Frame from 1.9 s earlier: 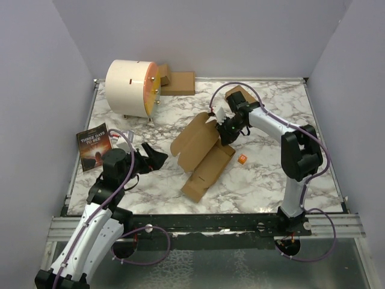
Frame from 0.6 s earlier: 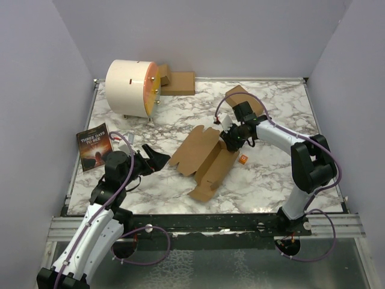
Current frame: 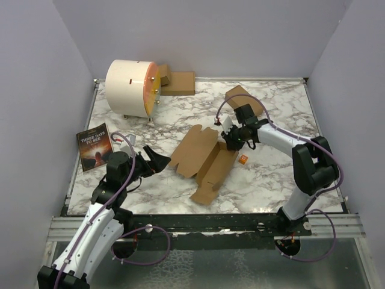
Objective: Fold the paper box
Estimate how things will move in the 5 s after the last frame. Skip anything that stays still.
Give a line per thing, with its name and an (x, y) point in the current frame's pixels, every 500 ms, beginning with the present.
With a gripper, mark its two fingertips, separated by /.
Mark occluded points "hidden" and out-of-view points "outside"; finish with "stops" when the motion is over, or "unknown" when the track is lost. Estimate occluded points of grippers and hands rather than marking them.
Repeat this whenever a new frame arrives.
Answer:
open brown cardboard box: (205, 162) (203, 159) (204, 158) (205, 159) (207, 160) (208, 160) (209, 160) (207, 157) (205, 156) (204, 154) (203, 152)
robot's left gripper: (157, 163)/(170, 158) (162, 166)/(172, 159) (173, 159)/(179, 154) (188, 149)/(188, 149) (194, 152)/(194, 152) (193, 152)/(193, 152) (193, 153)/(193, 153) (193, 150)/(193, 150) (195, 147)/(195, 147) (195, 140)/(195, 140) (197, 141)/(197, 141)
robot's right gripper: (228, 149)/(228, 148) (226, 148)/(227, 147) (226, 146)/(226, 145) (226, 148)/(227, 147) (225, 151)/(228, 148) (226, 152)/(228, 149) (226, 155)/(229, 149) (229, 153)/(230, 152) (231, 151)/(236, 141) (239, 142)/(243, 123) (243, 141)/(246, 120)

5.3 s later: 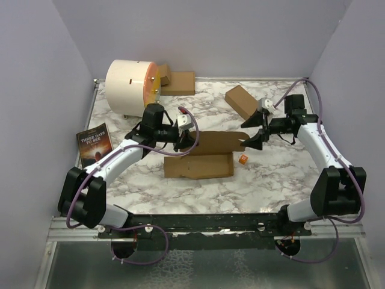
open brown cardboard box: (205, 155) (206, 157) (207, 159) (208, 161) (209, 162) (210, 163) (210, 163) (210, 163) (211, 162) (211, 161) (213, 159)
robot's left gripper: (199, 143)/(199, 143) (200, 143)/(200, 143) (188, 133)/(192, 140) (170, 155)/(170, 155) (180, 159)/(180, 159) (191, 162)/(192, 162) (185, 160)/(186, 160) (164, 168)/(175, 167) (168, 174)/(170, 173) (174, 169)/(174, 169) (178, 165)/(178, 165)
robot's right gripper: (240, 144)/(240, 127) (234, 143)/(234, 140) (234, 144)/(234, 143) (234, 146)/(234, 145) stops

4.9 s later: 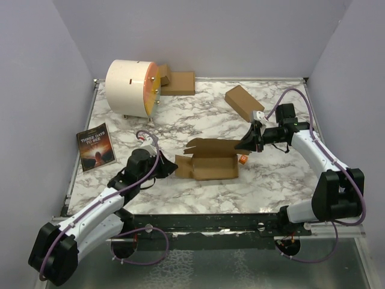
robot's left gripper: (177, 166)/(177, 166) (181, 165)/(181, 165) (183, 165)/(183, 165) (186, 164)/(187, 164) (185, 165)/(191, 164) (186, 164)/(192, 164) (188, 164)/(191, 163) (189, 163)/(190, 163) (189, 164)/(189, 164) (187, 165)/(187, 165) (183, 163)/(183, 163)

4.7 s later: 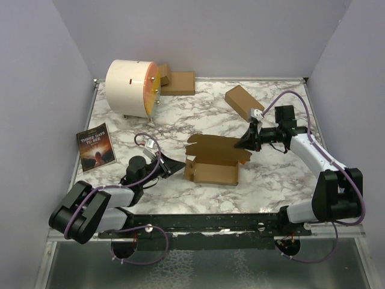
robot's left gripper: (185, 163)/(185, 163) (182, 164)/(182, 164) (177, 161)/(178, 160) (164, 165)/(165, 164) (172, 169)/(173, 169) (181, 171)/(182, 171) (184, 172)/(186, 172) (189, 171)/(192, 170) (192, 172)/(198, 170) (193, 172)/(202, 171) (197, 170)/(202, 170)

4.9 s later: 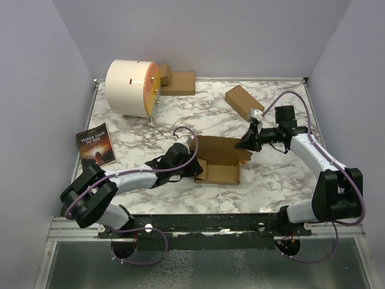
open brown cardboard box: (218, 160) (219, 160) (218, 158) (216, 149) (214, 144) stops
robot's left gripper: (196, 170)/(202, 170) (196, 169)/(196, 169) (194, 163)/(194, 163) (191, 147)/(191, 147) (190, 150)/(190, 150) (188, 148)/(188, 148) (189, 148)/(190, 148) (187, 148)/(190, 149) (190, 148)/(191, 148) (189, 148)/(191, 149) (187, 146)/(191, 147)
robot's right gripper: (234, 146)/(234, 145) (234, 146)/(234, 145) (234, 152)/(234, 151) (232, 145)/(232, 144) (232, 136)/(232, 135) stops

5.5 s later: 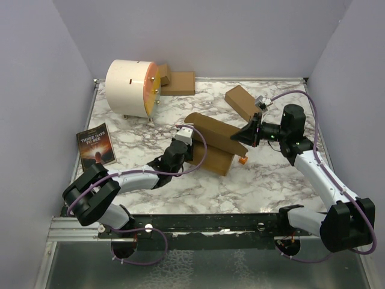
open brown cardboard box: (213, 144) (214, 144) (215, 143) (214, 150) (213, 153) (213, 153) (212, 153) (209, 153) (207, 152) (204, 152) (202, 153)
robot's left gripper: (189, 143)/(193, 144) (191, 145)/(191, 145) (182, 148)/(194, 151) (168, 143)/(183, 148) (176, 134)/(185, 141) (180, 136)/(186, 142) (189, 143)/(190, 144) (188, 145)/(188, 145) (182, 147)/(182, 147) (182, 147)/(182, 147) (179, 146)/(183, 149)
robot's right gripper: (231, 136)/(231, 135) (231, 137)/(231, 136) (232, 136)/(233, 135) (233, 141)/(233, 140) (231, 139)/(231, 139) (230, 141)/(230, 140) (230, 141)/(230, 140) (231, 142)/(230, 137) (243, 146)/(245, 130) (245, 165)/(244, 146) (243, 169)/(244, 152)

